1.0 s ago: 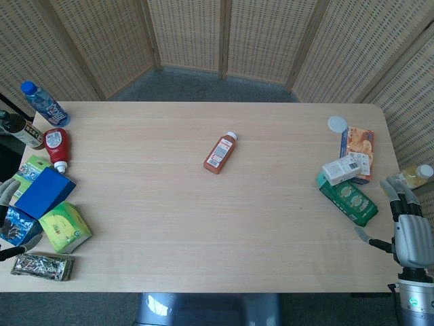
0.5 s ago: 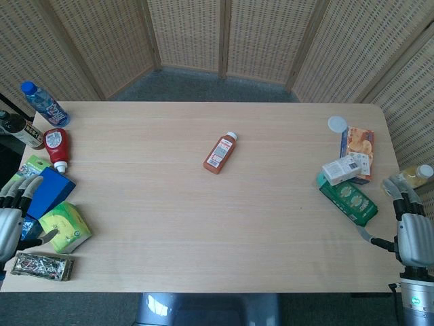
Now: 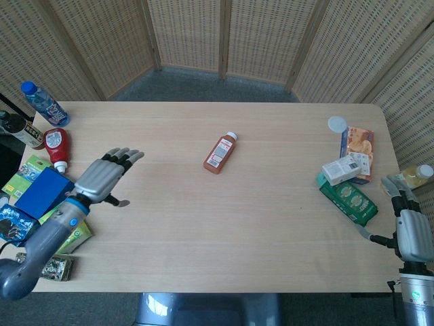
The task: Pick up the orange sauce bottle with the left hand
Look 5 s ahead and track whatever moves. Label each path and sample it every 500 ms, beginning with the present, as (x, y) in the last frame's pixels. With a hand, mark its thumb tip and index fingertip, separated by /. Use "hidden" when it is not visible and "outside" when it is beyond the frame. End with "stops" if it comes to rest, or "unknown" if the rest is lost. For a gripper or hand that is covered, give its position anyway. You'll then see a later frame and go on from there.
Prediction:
orange sauce bottle: (220, 153) (220, 153) (223, 154) (226, 156) (210, 170) (163, 186) (159, 187) stops
left robot hand: (130, 202)/(144, 154) (177, 182)/(198, 141) (200, 179)/(218, 141) (212, 192)/(233, 158) (190, 205)/(215, 172) (143, 215)/(168, 182) (150, 197)/(175, 170) (153, 192)/(175, 175) (157, 196)/(181, 183) (157, 197)/(181, 187) (154, 199)/(178, 189)
right robot hand: (356, 224)/(382, 179) (364, 221)/(392, 176) (370, 218)/(400, 173) (372, 217)/(403, 173) (376, 216)/(409, 173) (377, 216)/(413, 173) (375, 217)/(408, 173) (372, 217)/(403, 175) (372, 218)/(401, 176) stops

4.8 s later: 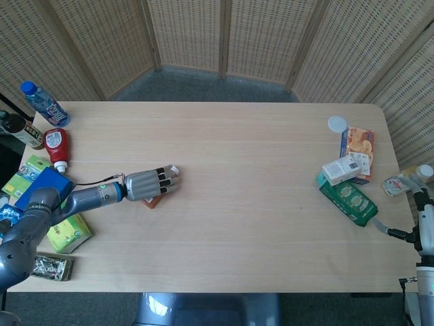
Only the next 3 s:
orange sauce bottle: (159, 187) (159, 187) (158, 186) (156, 183) (155, 173) (154, 151) (156, 130)
left robot hand: (155, 198)/(178, 187) (153, 202)/(178, 194) (153, 201)/(174, 195) (153, 198)/(170, 194) (154, 183)/(170, 178) (155, 162)/(172, 156) (157, 141)/(174, 133)

